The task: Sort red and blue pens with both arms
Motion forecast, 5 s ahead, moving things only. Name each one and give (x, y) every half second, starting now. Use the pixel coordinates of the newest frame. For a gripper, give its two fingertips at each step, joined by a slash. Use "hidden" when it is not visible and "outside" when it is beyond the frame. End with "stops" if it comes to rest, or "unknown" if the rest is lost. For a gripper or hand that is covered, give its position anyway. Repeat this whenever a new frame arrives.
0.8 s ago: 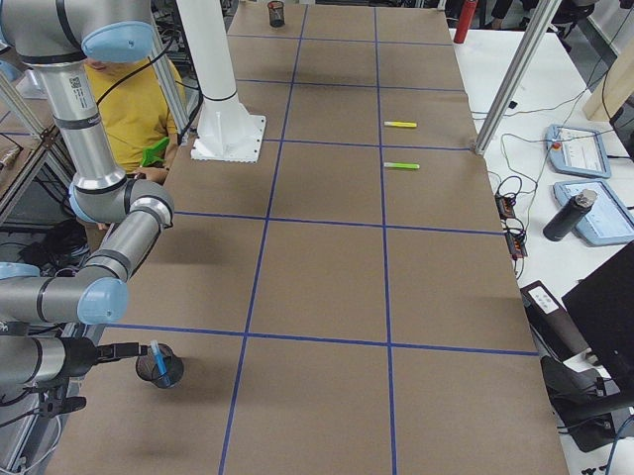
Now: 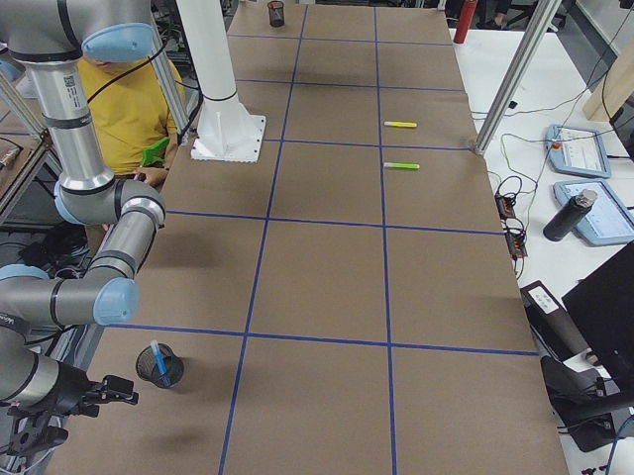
black robot gripper: (138, 401)/(138, 396) (174, 404)/(175, 399) (210, 408)/(212, 402) (252, 402)/(254, 396) (299, 387)/(301, 382) (318, 378)/(320, 373) (321, 371)/(323, 367) (325, 365)/(326, 361) (328, 361)/(329, 357) stops

